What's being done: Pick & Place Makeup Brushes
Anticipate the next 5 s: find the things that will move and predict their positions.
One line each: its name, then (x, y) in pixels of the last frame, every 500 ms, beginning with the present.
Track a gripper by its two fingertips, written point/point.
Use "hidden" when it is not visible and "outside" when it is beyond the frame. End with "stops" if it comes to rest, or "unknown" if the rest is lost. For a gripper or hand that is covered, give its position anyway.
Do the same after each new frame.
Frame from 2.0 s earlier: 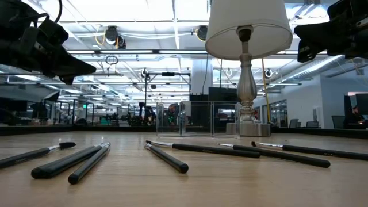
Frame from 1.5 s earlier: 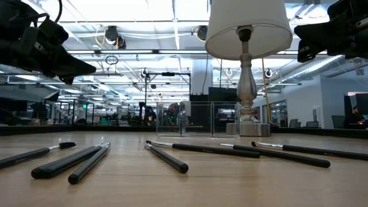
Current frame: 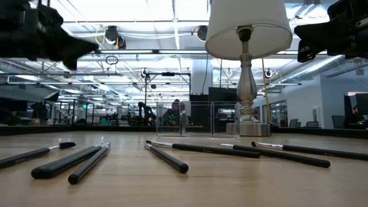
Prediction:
robot's left gripper: (98, 45)/(98, 45) (99, 40)/(99, 39) (99, 28)/(99, 28) (100, 31)/(99, 31) (100, 33)/(100, 32) (99, 29)/(99, 29) (99, 29)/(99, 28) (98, 25)/(98, 25) (97, 21)/(97, 21) (97, 23)/(97, 23) (98, 25)/(98, 25)
robot's right gripper: (296, 38)/(296, 38) (296, 38)/(296, 38) (296, 33)/(296, 33) (294, 28)/(294, 28) (289, 10)/(289, 10) outside outside (295, 31)/(295, 31) (270, 50)/(271, 51) (279, 75)/(285, 81) (278, 74)/(289, 84)

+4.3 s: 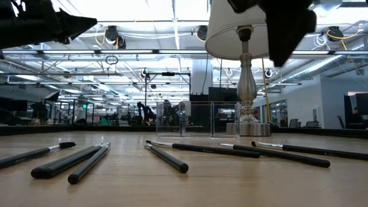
black makeup brush with rounded tip: (314, 151) (314, 151) (314, 151) (314, 151) (315, 151) (316, 151) (316, 150) (310, 140) (275, 86) (226, 12) (209, 20)
robot's right gripper: (271, 58)/(275, 65) (281, 84)/(289, 89) (311, 67)/(321, 80) (303, 123)/(312, 123) (291, 132)/(299, 130) (309, 157)/(317, 152) (321, 171)/(324, 166) (312, 162)/(312, 162) (247, 73)/(247, 73) outside (203, 15)/(203, 15)

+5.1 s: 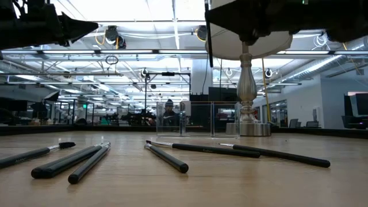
black makeup brush with rounded tip: (208, 22) (213, 30) (214, 33) (213, 34) (205, 33) (212, 45) (220, 56) (218, 68) (217, 81) (218, 92) (221, 99)
robot's right gripper: (204, 11)/(204, 11) (208, 20)/(208, 20) (210, 23)/(210, 23) (212, 27)/(212, 27) (200, 26)/(200, 26) (215, 52)/(215, 52) (221, 55)/(221, 55) (214, 60)/(214, 60) (212, 73)/(212, 73) (215, 87)/(215, 87) (216, 94)/(216, 94)

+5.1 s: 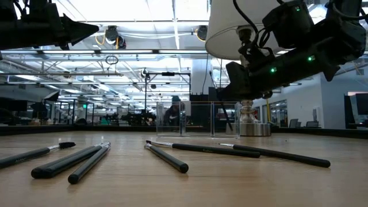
black makeup brush with rounded tip: (221, 101) (222, 104) (222, 104) (221, 104) (221, 104) (221, 104) (220, 104) (220, 105) (221, 114) stops
robot's right gripper: (217, 94)/(217, 94) (217, 97)/(217, 97) (217, 98)/(217, 98) (216, 98)/(217, 99) (215, 99)/(216, 99) (214, 99)/(215, 99) (214, 99)/(215, 100) (214, 99)/(216, 100) (211, 94)/(215, 95) (208, 59)/(210, 60) (185, 4)/(185, 4)

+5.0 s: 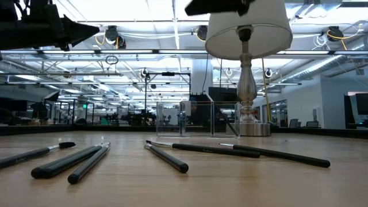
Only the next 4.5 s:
robot's right gripper: (185, 4)/(185, 4) (191, 6)/(191, 6) (245, 77)/(245, 77) (265, 118)/(265, 118) (268, 128)/(268, 128) (277, 140)/(277, 140) (294, 150)/(294, 150) (265, 125)/(265, 125) (260, 42)/(260, 42) (239, 84)/(240, 85)

